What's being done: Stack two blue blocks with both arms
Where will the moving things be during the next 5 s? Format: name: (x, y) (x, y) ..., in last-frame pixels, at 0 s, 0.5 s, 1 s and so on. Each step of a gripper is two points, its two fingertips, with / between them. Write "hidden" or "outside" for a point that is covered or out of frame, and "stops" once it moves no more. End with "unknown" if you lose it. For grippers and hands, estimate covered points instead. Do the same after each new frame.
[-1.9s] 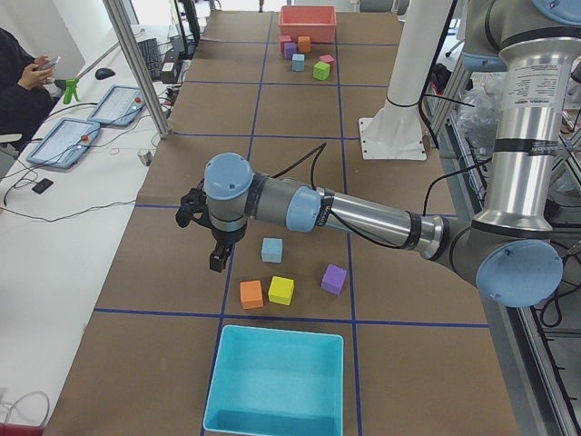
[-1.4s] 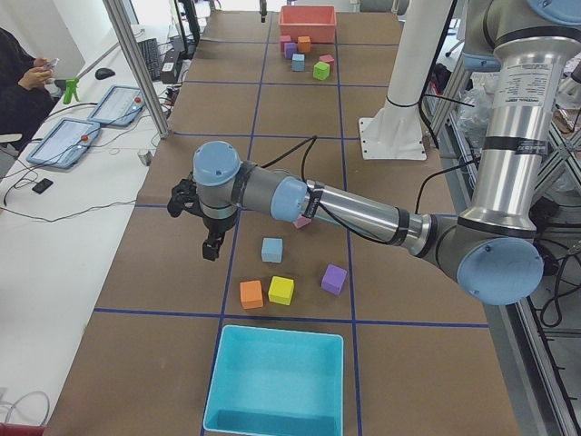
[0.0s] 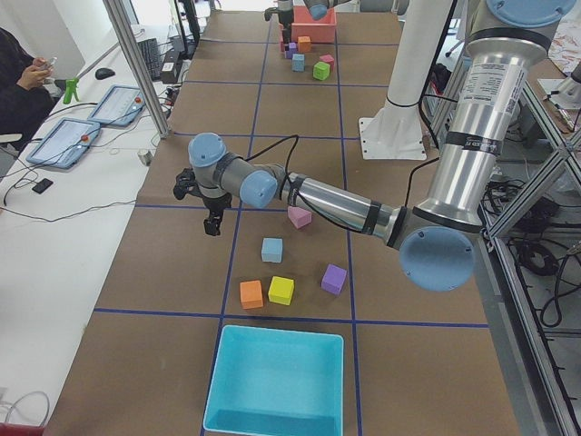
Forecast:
robot's left gripper: (217, 233)/(227, 208) (217, 235)/(228, 211) (218, 236)/(228, 211) (217, 235)/(228, 211) (217, 236)/(227, 211) (216, 236)/(227, 212) (216, 236)/(227, 212) (216, 237)/(227, 213) (216, 238)/(227, 213) (216, 240)/(227, 216) (218, 246)/(226, 222)
robot's right gripper: (287, 51)/(289, 44) (293, 58)/(295, 49) (294, 60)/(296, 50) (296, 60)/(297, 51) (297, 62)/(298, 52) (297, 64)/(298, 54) (296, 67)/(297, 58) (296, 71)/(297, 62) (296, 71)/(297, 62) (294, 70)/(295, 65) (286, 70)/(286, 65)

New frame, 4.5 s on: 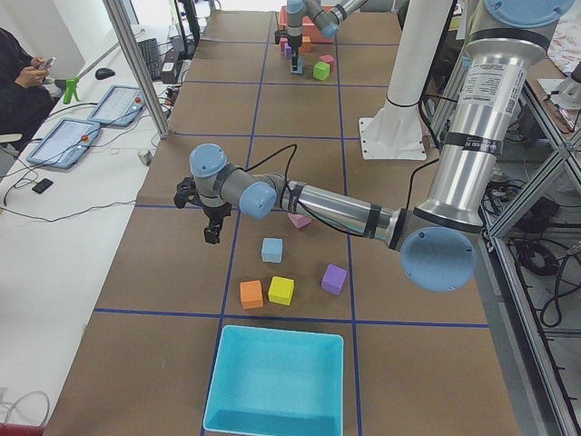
light blue block: (271, 250) (271, 250) (271, 250) (271, 250) (271, 250) (271, 250) (271, 251) (272, 249) (272, 246) (272, 243) (266, 216)
light blue block: (297, 65) (289, 66) (281, 67) (276, 74) (279, 88) (281, 98) (283, 108) (283, 114) (281, 118) (278, 122) (278, 126)
robot's left gripper: (216, 240)/(227, 216) (217, 246)/(226, 222) (227, 251)/(233, 227) (244, 256)/(247, 232) (256, 263)/(259, 239) (263, 261)/(265, 238) (268, 263)/(270, 240) (268, 263)/(271, 240) (269, 262)/(271, 242) (269, 257)/(270, 243) (267, 234)/(268, 220)
robot's right gripper: (294, 70)/(295, 65) (286, 70)/(287, 65) (273, 72)/(275, 66) (273, 82)/(274, 76) (275, 94)/(277, 87) (278, 98)/(279, 91) (280, 109)/(282, 102) (277, 121)/(280, 113) (273, 127)/(275, 119) stops

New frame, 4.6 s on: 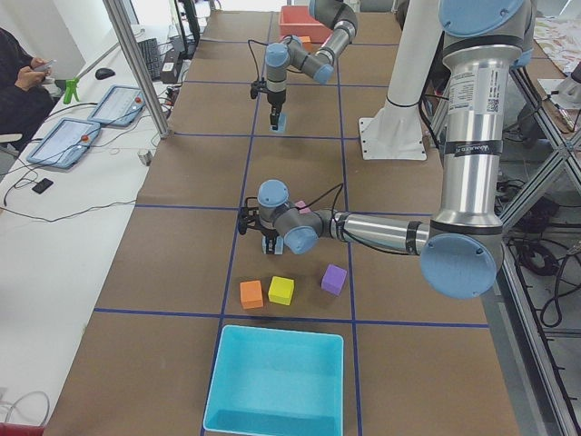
light blue block: (272, 243) (264, 209) (256, 176) (252, 149) (258, 136) (264, 123) (268, 118) (270, 117) stops
robot's left gripper: (269, 254)/(271, 241) (265, 226)/(265, 212) (252, 185)/(253, 172) (249, 159)/(249, 147) (256, 145)/(255, 134) (265, 131)/(263, 122) (271, 122)/(269, 114) (271, 124)/(270, 116) stops
robot's right gripper: (273, 129)/(275, 120) (274, 132)/(276, 123) (274, 138)/(276, 129) (272, 137)/(275, 125) (249, 108)/(252, 97) (232, 61)/(234, 52) (235, 19)/(235, 11) (241, 4)/outside stops

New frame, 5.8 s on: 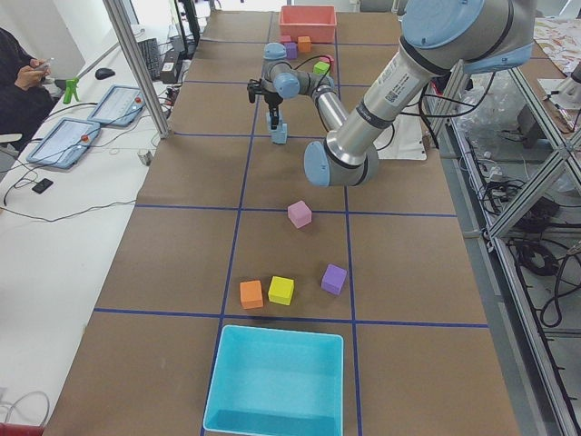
robot's left gripper: (273, 129)/(272, 121) (277, 130)/(276, 122) (278, 130)/(277, 122) (278, 131)/(277, 117) (278, 124)/(277, 109) (254, 122)/(257, 105) (221, 162)/(231, 143) (196, 212)/(212, 187) (182, 257)/(201, 229) (177, 280)/(198, 251) (192, 312)/(209, 279)
robot's right gripper: (243, 2)/outside (243, 3)/outside (243, 3)/outside (243, 3)/outside (243, 3)/outside (243, 5)/outside (241, 5)/outside (240, 4)/outside (241, 5)/outside (261, 3)/outside (266, 3)/outside

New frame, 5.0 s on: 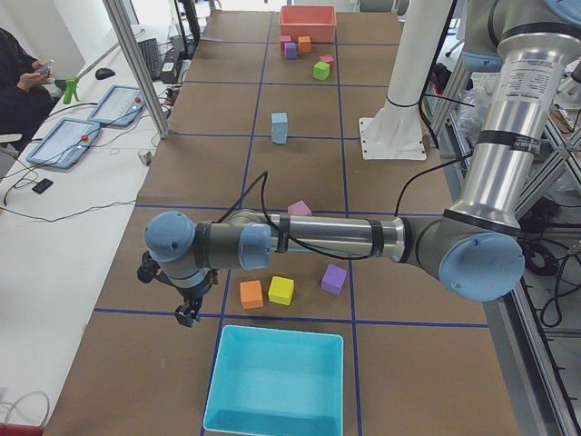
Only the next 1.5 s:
robot's left gripper: (192, 312)/(210, 279) (215, 321)/(230, 288) (227, 322)/(242, 289) (230, 322)/(244, 289)

